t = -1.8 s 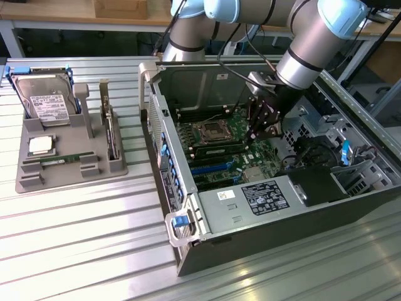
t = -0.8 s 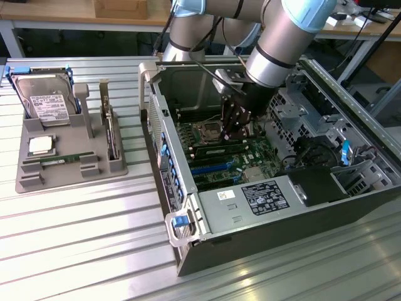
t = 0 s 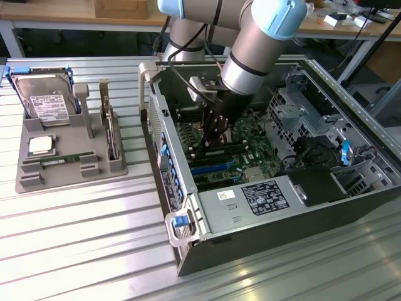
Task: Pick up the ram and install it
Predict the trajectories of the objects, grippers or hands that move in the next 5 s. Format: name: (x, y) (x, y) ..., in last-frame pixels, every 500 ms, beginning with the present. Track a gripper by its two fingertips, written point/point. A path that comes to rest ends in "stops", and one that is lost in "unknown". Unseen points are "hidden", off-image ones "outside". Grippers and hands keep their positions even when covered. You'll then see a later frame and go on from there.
gripper: (203, 149)/(203, 149) (203, 148)/(203, 148) (210, 146)/(210, 146) (229, 143)/(229, 143) (252, 139)/(252, 140) (260, 130)/(260, 130) (263, 126)/(263, 126) (267, 126)/(267, 126) stops

